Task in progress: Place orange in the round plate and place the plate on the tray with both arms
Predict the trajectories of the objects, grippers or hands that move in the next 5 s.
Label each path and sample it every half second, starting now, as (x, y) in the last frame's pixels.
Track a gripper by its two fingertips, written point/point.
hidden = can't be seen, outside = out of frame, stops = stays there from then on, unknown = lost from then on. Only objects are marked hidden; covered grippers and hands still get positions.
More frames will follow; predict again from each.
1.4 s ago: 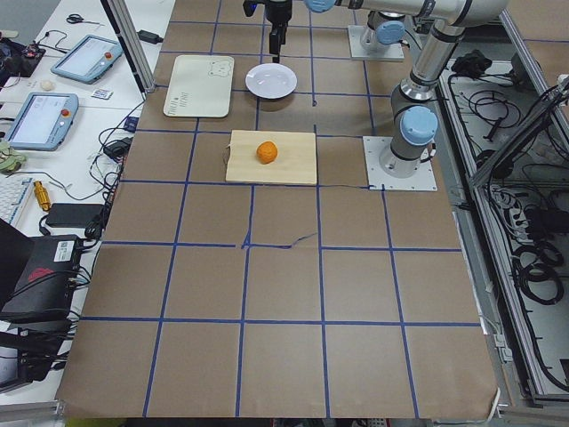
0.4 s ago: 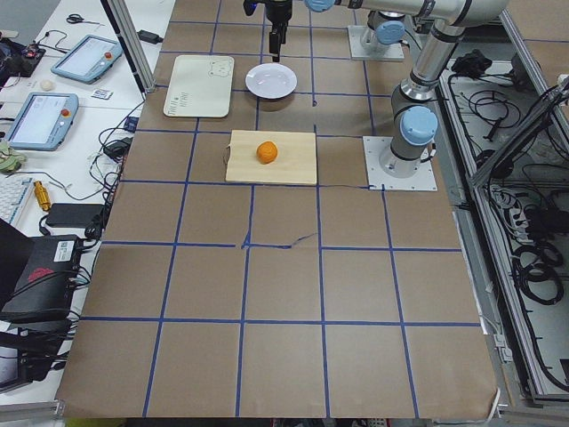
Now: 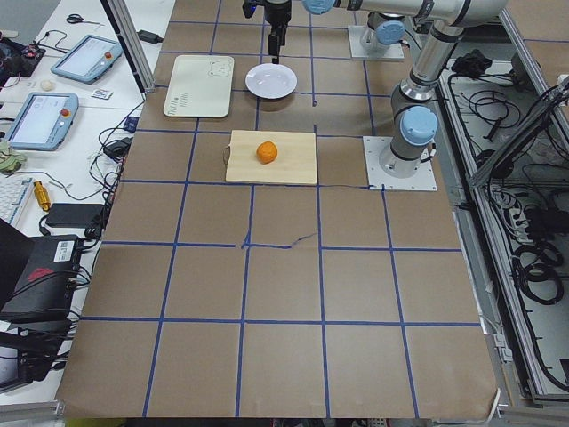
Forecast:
orange: (267, 152) (267, 152) (267, 152) (267, 152) (269, 151) (270, 150) (271, 123) (271, 107) (271, 97) (270, 87) (272, 82)
robot's left gripper: (276, 64)/(282, 47) (270, 67)/(276, 51) (265, 98)/(274, 82) (258, 132)/(273, 118) (257, 151)/(273, 138) (262, 155)/(275, 145) (262, 140)/(269, 128) (275, 102)/(276, 89) (280, 87)/(278, 75) (272, 83)/(269, 67) (265, 67)/(263, 51)

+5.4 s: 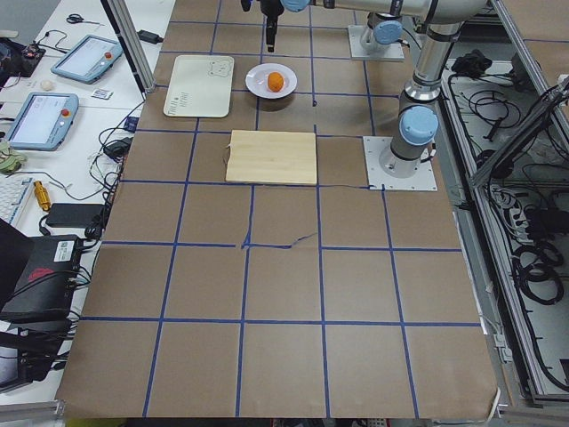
orange: (276, 82) (276, 82) (276, 82) (276, 82) (276, 82) (276, 82) (276, 81) (275, 79) (257, 73) (238, 67) (222, 68)
white round plate: (271, 81) (271, 81) (271, 81) (271, 81) (271, 81) (271, 81) (271, 80) (269, 78) (251, 72) (232, 65) (216, 66)
robot's right gripper: (262, 3)/outside (268, 38)/(268, 33) (270, 61)/(270, 59) (274, 68)/(274, 67) (275, 71)/(276, 69) (277, 75)/(277, 74) (276, 75)/(277, 74) (273, 72)/(273, 72) (264, 67)/(265, 67) (246, 58)/(247, 58) (216, 59)/(217, 59)

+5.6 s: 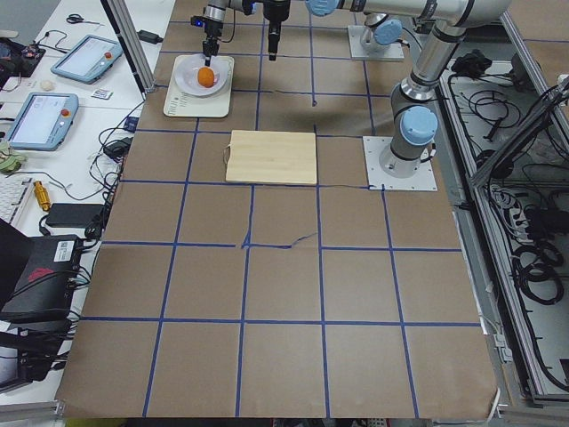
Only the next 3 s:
robot's right gripper: (211, 66)/(212, 66) (208, 61)/(212, 60) (215, 42)/(218, 37) (235, 8)/(238, 1) outside outside outside

